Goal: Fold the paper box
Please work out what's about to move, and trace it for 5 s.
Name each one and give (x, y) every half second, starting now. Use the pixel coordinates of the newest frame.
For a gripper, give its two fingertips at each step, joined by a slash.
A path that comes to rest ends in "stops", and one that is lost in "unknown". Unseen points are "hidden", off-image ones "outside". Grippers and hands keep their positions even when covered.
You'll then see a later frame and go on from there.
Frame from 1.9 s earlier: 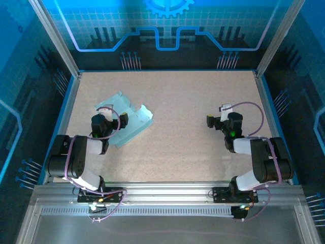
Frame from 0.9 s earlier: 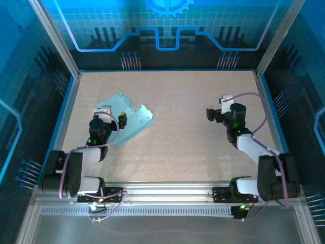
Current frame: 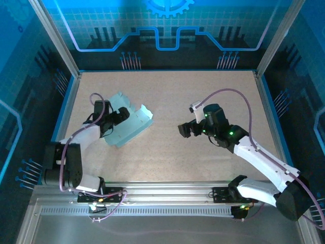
light blue paper box: (123, 119) (132, 116) (140, 116) (148, 117) (153, 119) (162, 123) (169, 127) stops
robot's left gripper: (112, 121)/(126, 113) (126, 124)/(138, 116) (140, 124)/(154, 120) (142, 125)/(155, 121) (144, 127)/(157, 124) (143, 125)/(157, 122) (141, 126)/(155, 123) (145, 128)/(159, 125) (145, 130)/(159, 127) (146, 130)/(160, 127) (139, 135)/(153, 130)
robot's right gripper: (181, 125)/(197, 116) (175, 129)/(191, 121) (175, 125)/(189, 121) (171, 116)/(178, 114) (174, 117)/(174, 117) (185, 122)/(185, 122) (194, 125)/(194, 125) (188, 126)/(196, 124) (193, 129)/(206, 130) (191, 129)/(197, 129) (194, 127)/(194, 127)

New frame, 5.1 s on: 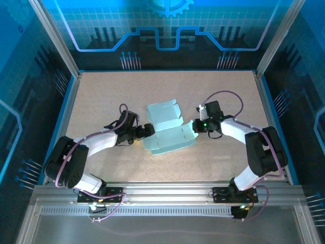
robot's left gripper: (139, 137)/(153, 132) (148, 140)/(151, 138) (152, 138)/(152, 138) (157, 135)/(158, 135) (159, 135)/(159, 135) (161, 132)/(162, 132) (153, 129)/(163, 128) (150, 124)/(165, 122) (155, 121)/(168, 118) (155, 120)/(165, 118) (155, 125)/(164, 122)
robot's right gripper: (194, 127)/(194, 127) (195, 128)/(195, 128) (195, 127)/(195, 127) (194, 128)/(194, 128) (193, 129)/(193, 129) (193, 130)/(193, 130) (192, 130)/(193, 130) (190, 127)/(190, 127) (182, 113)/(192, 109) (182, 135)/(194, 137) (181, 136)/(187, 139)

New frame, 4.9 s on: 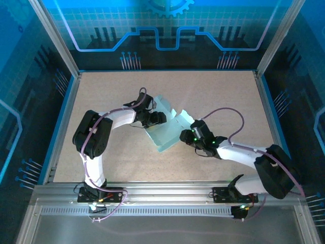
light blue paper box: (165, 123) (162, 123) (161, 125) (159, 128) (158, 129) (158, 129) (159, 128) (160, 127) (161, 128) (163, 129) (164, 131)
robot's left gripper: (155, 125)/(164, 122) (154, 127)/(163, 123) (153, 129)/(165, 125) (156, 131)/(163, 129) (157, 131)/(163, 129) (156, 130)/(163, 129) (157, 130)/(163, 129) (154, 128)/(162, 126) (149, 127)/(159, 124) (154, 131)/(163, 129) (155, 137)/(159, 136)
robot's right gripper: (182, 135)/(189, 138) (180, 136)/(181, 136) (182, 122)/(182, 122) (179, 122)/(186, 121) (184, 127)/(192, 126) (182, 128)/(188, 128) (184, 127)/(185, 127) (186, 124)/(186, 124) (188, 126)/(188, 126) (187, 127)/(197, 125) (193, 127)/(198, 128)

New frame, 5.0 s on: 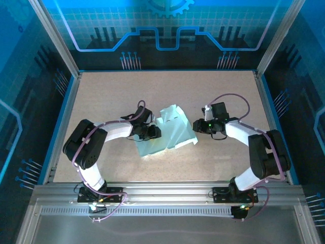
robot's left gripper: (155, 137)/(160, 136) (156, 137)/(160, 136) (156, 137)/(160, 136) (156, 137)/(161, 136) (156, 137)/(161, 136) (156, 137)/(161, 136) (155, 137)/(161, 136) (154, 132)/(163, 130) (155, 126)/(165, 123) (156, 120)/(168, 117) (170, 101)/(181, 100)
robot's right gripper: (193, 127)/(198, 128) (189, 127)/(192, 128) (186, 124)/(192, 124) (185, 124)/(192, 121) (183, 126)/(189, 124) (186, 126)/(193, 124) (188, 128)/(188, 128) (190, 127)/(190, 126) (189, 129)/(189, 128) (189, 128)/(190, 128) (187, 126)/(187, 126)

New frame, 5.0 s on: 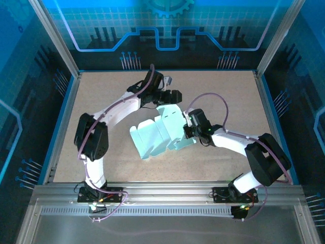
robot's left gripper: (170, 101)/(180, 100) (178, 99)/(187, 98) (177, 108)/(185, 108) (179, 114)/(184, 113) (182, 114)/(184, 114) (168, 108)/(181, 106) (155, 116)/(169, 114) (160, 118)/(173, 115) (146, 111)/(160, 105) (142, 110)/(155, 104) (142, 111)/(154, 106)
robot's right gripper: (187, 126)/(187, 126) (187, 127)/(187, 127) (188, 127)/(188, 127) (189, 127)/(189, 127) (189, 127)/(190, 127) (190, 127)/(190, 127) (190, 126)/(190, 126) (190, 126)/(191, 126) (190, 122)/(190, 122) (188, 118)/(189, 118) (187, 117)/(187, 117)

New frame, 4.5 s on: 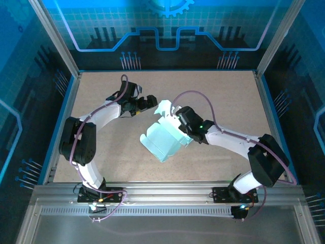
light blue paper box: (168, 131) (169, 132) (169, 133) (169, 136) stops
robot's left gripper: (142, 110)/(155, 104) (142, 111)/(154, 106) (150, 112)/(160, 107) (152, 116)/(162, 112) (152, 119)/(161, 116) (151, 123)/(160, 120) (149, 124)/(158, 123) (149, 125)/(157, 124) (150, 122)/(157, 122) (153, 122)/(159, 123) (155, 123)/(161, 124)
robot's right gripper: (188, 118)/(189, 118) (187, 117)/(187, 117) (186, 117)/(187, 117) (186, 118)/(186, 118) (185, 118)/(185, 117) (182, 117)/(183, 117) (180, 116)/(180, 116) stops

